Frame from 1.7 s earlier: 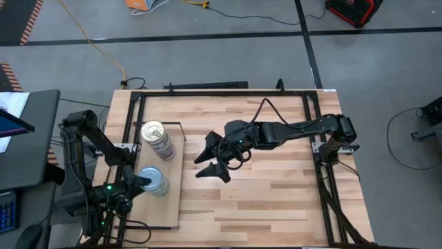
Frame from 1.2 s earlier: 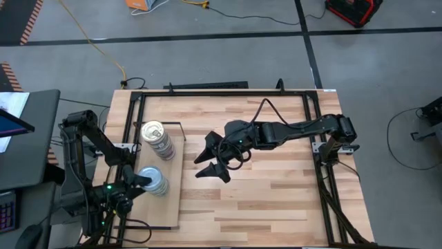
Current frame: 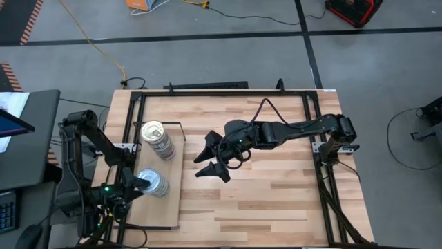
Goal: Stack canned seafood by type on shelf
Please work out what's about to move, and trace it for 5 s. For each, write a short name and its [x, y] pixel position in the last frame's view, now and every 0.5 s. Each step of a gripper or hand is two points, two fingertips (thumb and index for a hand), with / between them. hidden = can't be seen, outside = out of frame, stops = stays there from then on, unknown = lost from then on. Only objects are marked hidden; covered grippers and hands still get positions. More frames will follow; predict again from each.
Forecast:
robot's left gripper: [149, 183]/[144, 192] [148, 184]/[143, 194] [148, 186]/[143, 196] [147, 184]/[143, 196] [153, 180]/[148, 195] [161, 180]/[153, 195] [176, 155]/[174, 170] [181, 149]/[179, 162] [178, 164]/[172, 177] [175, 160]/[170, 173] [163, 171]/[156, 184]
robot's right gripper: [197, 174]/[195, 161] [196, 171]/[195, 158] [196, 170]/[195, 158] [195, 170]/[193, 157] [197, 172]/[194, 157] [211, 164]/[208, 149] [225, 152]/[225, 136] [234, 140]/[235, 125] [244, 142]/[244, 125] [250, 139]/[250, 123] [260, 145]/[258, 128]

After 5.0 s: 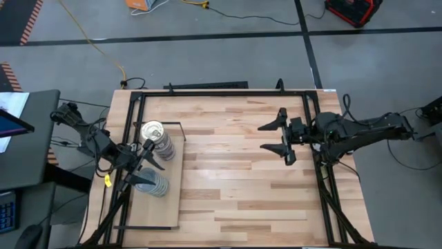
robot's left gripper: [163, 171]/[156, 184] [160, 172]/[152, 184] [151, 170]/[142, 182] [148, 178]/[137, 188] [141, 179]/[129, 188] [139, 182]/[127, 191] [134, 181]/[123, 190] [131, 179]/[120, 189] [121, 180]/[109, 189] [105, 186]/[92, 191] [98, 200]/[85, 200]
robot's right gripper: [260, 145]/[258, 128] [266, 139]/[264, 123] [279, 133]/[277, 118] [280, 137]/[277, 122] [280, 137]/[277, 122] [280, 137]/[277, 122] [278, 137]/[275, 123] [278, 138]/[275, 123] [278, 137]/[275, 122] [277, 135]/[275, 121] [277, 140]/[274, 125]

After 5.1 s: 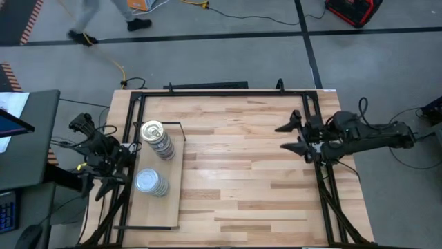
robot's left gripper: [98, 202]/[85, 201] [105, 206]/[92, 205] [105, 208]/[92, 205] [96, 207]/[83, 202] [100, 209]/[88, 204] stops
robot's right gripper: [280, 145]/[275, 130] [324, 174]/[308, 160] [332, 180]/[315, 167] [327, 183]/[310, 170] [325, 184]/[309, 172] [325, 184]/[309, 172] [317, 189]/[301, 178] [314, 192]/[299, 182] [309, 193]/[294, 183] [285, 174]/[277, 160] [274, 144]/[275, 130]

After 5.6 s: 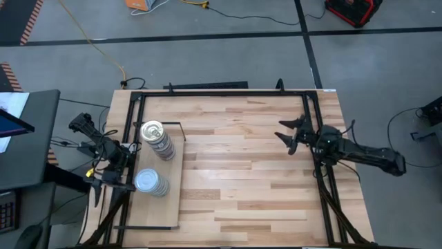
human hand: outside outside outside outside [1, 247]/[6, 241] [10, 246]/[26, 225] stops

